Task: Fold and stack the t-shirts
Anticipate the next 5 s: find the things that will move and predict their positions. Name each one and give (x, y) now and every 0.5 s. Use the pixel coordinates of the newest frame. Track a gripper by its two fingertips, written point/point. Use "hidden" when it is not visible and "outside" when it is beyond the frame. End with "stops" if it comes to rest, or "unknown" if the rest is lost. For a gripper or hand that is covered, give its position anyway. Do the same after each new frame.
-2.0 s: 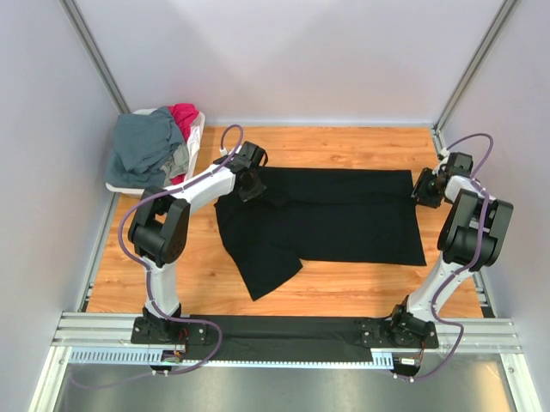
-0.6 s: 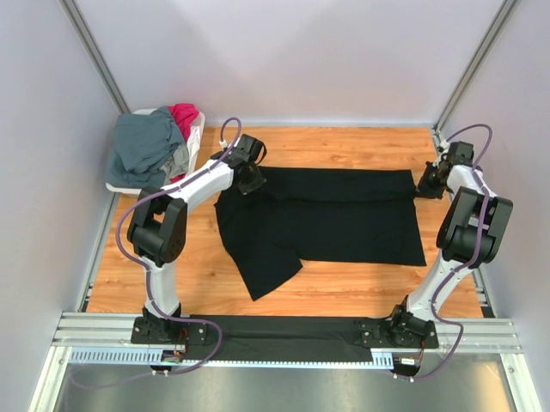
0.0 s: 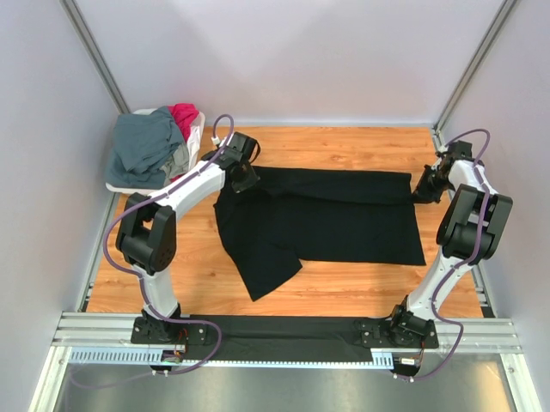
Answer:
robot's left gripper: (251, 186)/(251, 186) (250, 192)/(250, 192) (243, 200)/(253, 197) (228, 192)/(253, 183) (220, 192)/(239, 183) (239, 198)/(256, 191) (233, 216)/(256, 205) (233, 216)/(244, 209) (237, 208)/(246, 203) stops
robot's right gripper: (409, 201)/(410, 201) (404, 200)/(412, 205) (391, 185)/(395, 188) (397, 202)/(402, 205) (404, 205)/(407, 207) (372, 170)/(379, 173) (300, 181)/(307, 182) (284, 197)/(291, 197) (279, 215)/(288, 216) (275, 218)/(284, 219) (275, 213)/(281, 214)

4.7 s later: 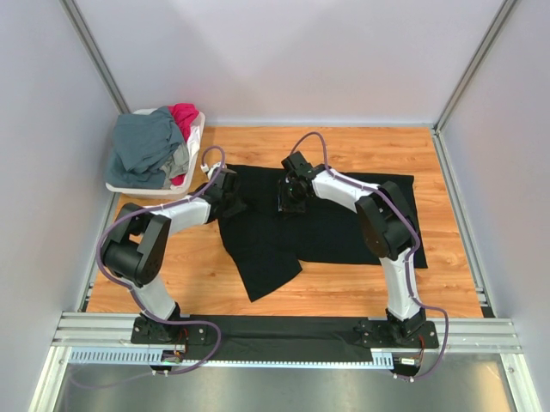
robot's left gripper: (239, 208)/(245, 206) (240, 207)/(244, 205) (241, 203)/(241, 203) (231, 193)/(235, 193) (218, 200)/(241, 195) (236, 228)/(252, 221) (242, 227)/(242, 227) (242, 233)/(242, 233) (235, 184)/(251, 179) (240, 184)/(246, 182) (232, 184)/(236, 182)
robot's right gripper: (277, 217)/(283, 218) (274, 213)/(281, 214) (277, 214)/(277, 214) (279, 208)/(279, 208) (286, 227)/(286, 227) (288, 230)/(288, 230) (288, 228)/(288, 228) (289, 230)/(294, 230) (315, 179)/(326, 181) (376, 180)/(384, 184) (383, 190)/(390, 193)

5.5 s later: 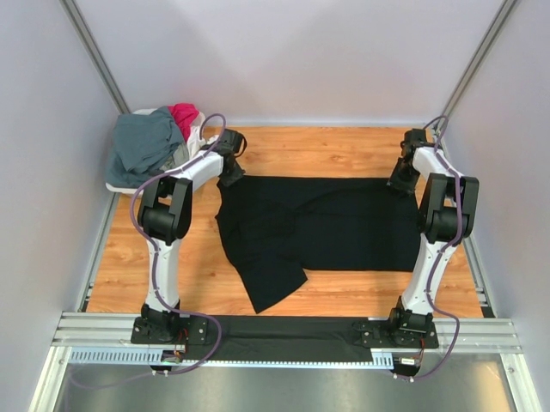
black t-shirt: (315, 229) (315, 229) (315, 226) (313, 216) (313, 207) stops
robot's left gripper: (233, 183)/(236, 181) (239, 167)/(242, 166) (245, 179)/(246, 179) (245, 162)/(245, 162) (244, 153)/(244, 153) (254, 141)/(261, 138) (236, 192)/(248, 186) (237, 200)/(249, 195) (239, 203)/(247, 199) (238, 208)/(249, 204) (246, 208)/(246, 208)
robot's right gripper: (392, 194)/(399, 197) (394, 167)/(400, 170) (390, 181)/(396, 183) (388, 169)/(394, 171) (380, 155)/(391, 159) (405, 139)/(421, 145) (410, 188)/(422, 194) (410, 191)/(419, 195) (410, 193)/(413, 194) (411, 191)/(411, 191) (417, 186)/(417, 186)

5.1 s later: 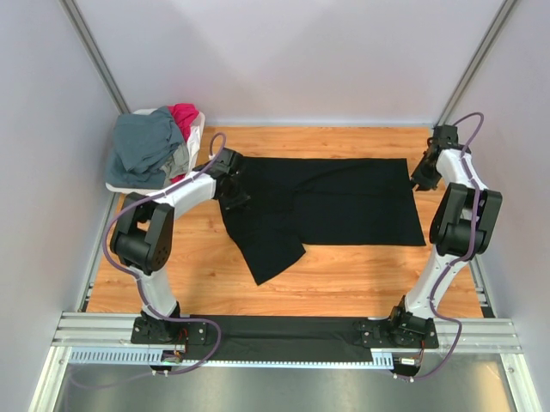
robot's left gripper: (246, 207)/(246, 207) (245, 204)/(245, 204) (245, 206)/(245, 206) (244, 206)/(244, 206) (244, 206)/(244, 206) (244, 206)/(244, 206) (244, 207)/(244, 207) (243, 204)/(243, 204) (242, 204)/(242, 204) (240, 215)/(243, 214) (225, 220)/(245, 213)
robot's right gripper: (414, 188)/(417, 190) (408, 192)/(414, 195) (409, 196)/(412, 198) (411, 193)/(417, 197) (413, 189)/(417, 192) (410, 192)/(414, 194) (412, 193)/(412, 193) (415, 191)/(415, 191) (420, 192)/(420, 192) (414, 199)/(419, 201) (409, 193)/(430, 206)

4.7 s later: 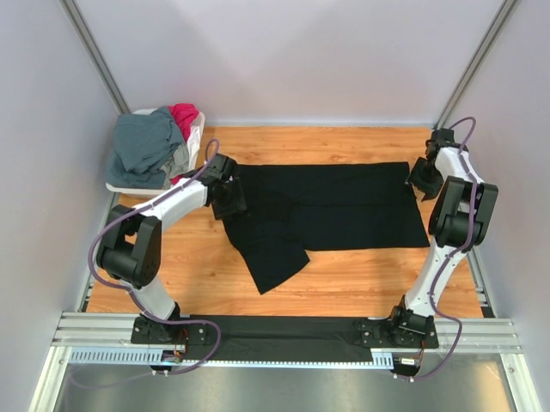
black t-shirt: (315, 212) (315, 212) (315, 212) (315, 212) (315, 211) (316, 210) (316, 208) (317, 206) (317, 204) (321, 196) (325, 191)
robot's left gripper: (231, 218)/(247, 213) (226, 252)/(246, 244) (249, 288)/(269, 279) (261, 288)/(269, 283) (258, 285)/(258, 285) (253, 271)/(253, 271) (249, 262)/(249, 262) (244, 260)/(244, 260) (241, 237)/(241, 237) (245, 194)/(245, 194) (267, 158)/(267, 158)
robot's right gripper: (409, 194)/(422, 200) (401, 216)/(420, 233) (404, 225)/(419, 244) (402, 221)/(415, 240) (403, 226)/(415, 243) (408, 234)/(419, 250) (422, 236)/(431, 249) (429, 238)/(432, 241) (434, 232)/(434, 232) (441, 210)/(441, 210) (435, 195)/(435, 195)

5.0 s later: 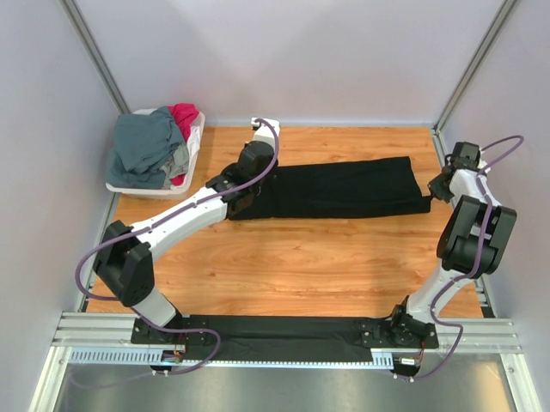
robot's left gripper: (267, 158)/(267, 158) (263, 155)/(263, 155) (262, 161)/(262, 161) (254, 164)/(254, 164) (249, 168)/(249, 168) (242, 170)/(242, 170) (240, 172)/(240, 172) (247, 168)/(247, 168) (253, 159)/(253, 159) (255, 159)/(255, 159) (261, 153)/(261, 153)
robot's right gripper: (435, 195)/(435, 195) (434, 189)/(434, 189) (433, 189)/(433, 189) (431, 187)/(431, 187) (430, 183)/(430, 183) (434, 174)/(434, 174) (425, 173)/(425, 173) (419, 176)/(422, 178) (415, 164)/(423, 171) (405, 150)/(415, 156) (401, 156)/(410, 162)

